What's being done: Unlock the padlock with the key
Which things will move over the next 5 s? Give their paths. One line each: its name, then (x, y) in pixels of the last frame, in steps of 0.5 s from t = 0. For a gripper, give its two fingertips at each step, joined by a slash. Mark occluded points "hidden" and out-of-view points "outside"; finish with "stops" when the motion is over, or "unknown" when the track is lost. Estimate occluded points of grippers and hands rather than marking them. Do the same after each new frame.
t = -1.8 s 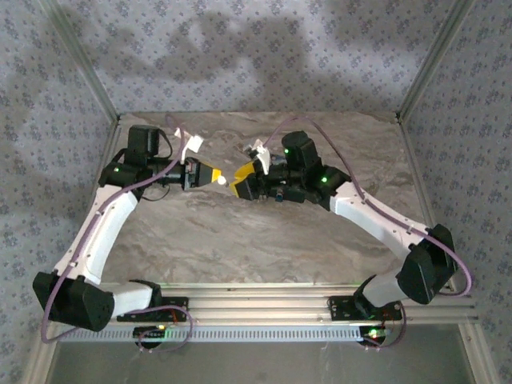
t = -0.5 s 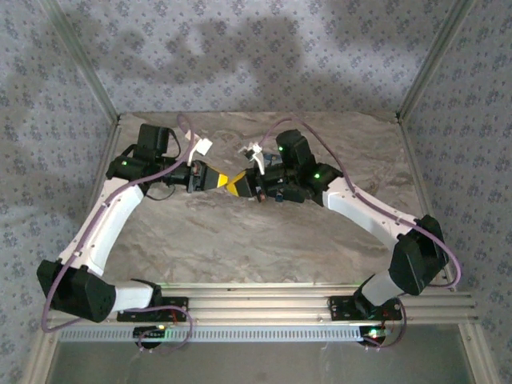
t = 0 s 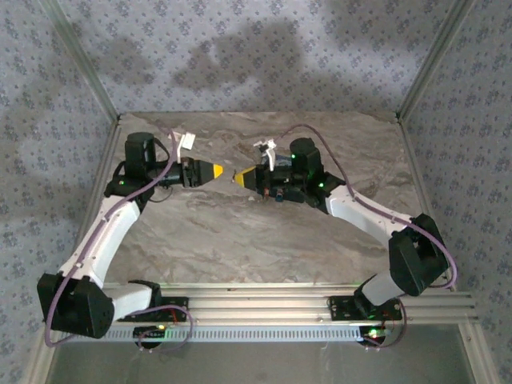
small silver key: (234, 177) (233, 166) (233, 166) (233, 168) (233, 170) (235, 175) (234, 175) (231, 182) hidden (339, 250) (339, 250)
robot's left gripper: (216, 168)/(222, 169) (225, 166)/(228, 168) (229, 166)/(231, 168) (230, 169)/(232, 170) (231, 171)/(231, 171) (232, 176)/(232, 176) (231, 173)/(231, 173) (231, 176)/(231, 176) (230, 177)/(230, 177) (233, 185)/(237, 188) (245, 197)/(250, 201)
robot's right gripper: (236, 178)/(236, 178) (236, 168)/(236, 168) (235, 168)/(235, 168) (234, 170)/(234, 170) (234, 171)/(234, 170) (241, 170)/(246, 166) (240, 178)/(244, 174) (238, 191)/(242, 181) (233, 193)/(237, 183) (292, 183)/(305, 184) (331, 237)/(342, 242)

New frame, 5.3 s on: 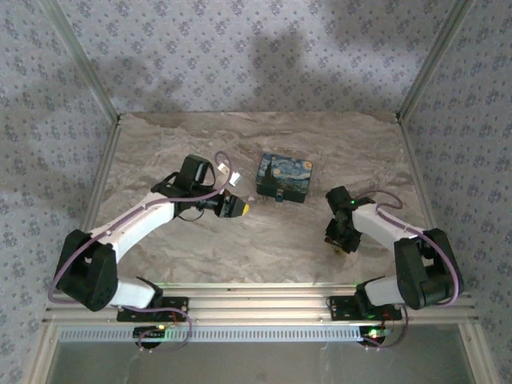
small silver key: (339, 250) (338, 249) (326, 247) hidden hidden (274, 187) (273, 187) (271, 187) (268, 186) (266, 191) (262, 193)
robot's left gripper: (243, 205)/(248, 208) (243, 202)/(248, 206) (241, 205)/(246, 208) (238, 203)/(245, 207) (251, 191)/(258, 193) (265, 188)/(272, 189) (269, 187)/(273, 188) (272, 187)/(272, 187) (266, 191)/(266, 191) (266, 196)/(266, 196) (260, 193)/(260, 193)
robot's right gripper: (333, 243)/(341, 248) (339, 247)/(339, 247) (316, 235)/(316, 235) (290, 207)/(290, 207) (280, 179)/(280, 179) (275, 181)/(275, 181) (274, 180)/(274, 180) (272, 180)/(273, 181) (270, 173)/(282, 180) (262, 181)/(269, 185) (262, 185)/(270, 190)

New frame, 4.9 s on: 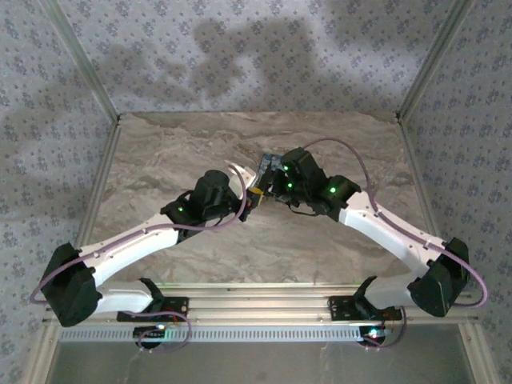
small silver key: (262, 193) hidden hidden (265, 170) (261, 169) (259, 168) (260, 169) (261, 171) stops
robot's left gripper: (261, 193)/(261, 194) (260, 195)/(260, 195) (259, 196)/(259, 196) (249, 183)/(260, 192) (256, 169)/(258, 172) (259, 167)/(259, 169) (259, 169)/(259, 170) (259, 169)/(259, 171) (260, 172)/(260, 173) stops
robot's right gripper: (262, 184)/(271, 189) (261, 188)/(266, 191) (262, 188)/(262, 188) (265, 180)/(265, 180) (259, 169)/(259, 169) (258, 166)/(258, 166) stops

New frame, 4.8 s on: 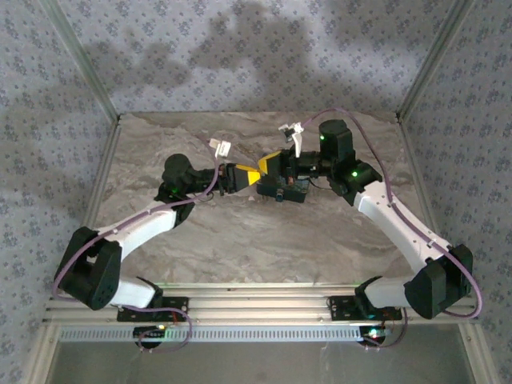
small silver key: (262, 174) (260, 174) (259, 175) (252, 178) (247, 194) (243, 210) (240, 218) (239, 220) (239, 220) (245, 219) (253, 213)
robot's left gripper: (259, 174)/(259, 175) (258, 174)/(259, 175) (257, 174)/(257, 174) (249, 180)/(249, 180) (240, 202)/(240, 202) (238, 218)/(238, 218) (238, 220)/(238, 220) (236, 226)/(236, 226) (235, 223)/(235, 223) (243, 224)/(243, 224) (255, 217)/(255, 217)
robot's right gripper: (259, 164)/(259, 164) (257, 165)/(257, 165) (256, 165)/(257, 163) (269, 160)/(280, 161) (283, 196)/(297, 199) (277, 198)/(291, 201) (277, 198)/(287, 200) (277, 196)/(290, 199) (279, 195)/(281, 196) (274, 199)/(277, 200) (268, 194)/(271, 195)

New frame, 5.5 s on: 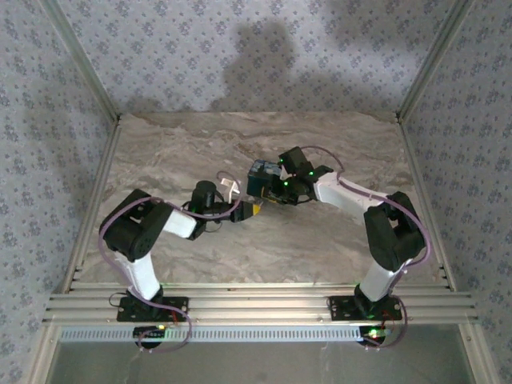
robot's right gripper: (265, 196)/(267, 197) (265, 195)/(267, 197) (264, 194)/(266, 196) (264, 194)/(266, 195) (264, 194)/(266, 195) (260, 194)/(262, 196) (258, 196)/(261, 198) (257, 197)/(259, 199) (257, 200)/(259, 201) stops

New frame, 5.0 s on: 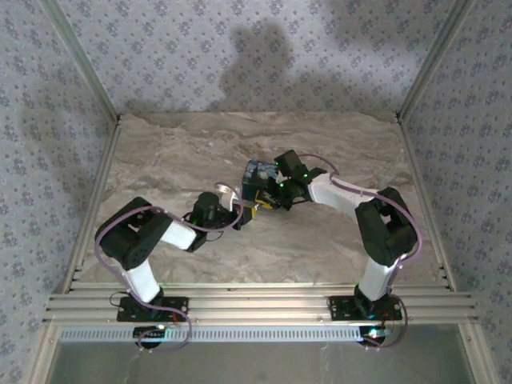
small silver key: (257, 207) (257, 207) (259, 208) (265, 215) (270, 222) (271, 225) (273, 226) (275, 226) hidden hidden (276, 228)
blue Starry Night box with lock: (270, 184) (269, 184) (270, 185) (277, 193) (280, 198) (280, 199) (279, 198) (278, 198) (279, 199) stops
robot's left gripper: (255, 209)/(255, 209) (256, 207)/(256, 207) (258, 207)/(258, 207) (263, 217)/(263, 217) (269, 225)/(269, 225) (270, 228)/(270, 228) (270, 230)/(270, 230) stops
robot's right gripper: (258, 202)/(260, 203) (257, 203)/(259, 204) (255, 203)/(263, 208) (268, 209)/(281, 217) (280, 221)/(292, 230) (275, 219)/(285, 228) (275, 218)/(278, 221) (276, 219)/(279, 222) (276, 221)/(287, 229) stops

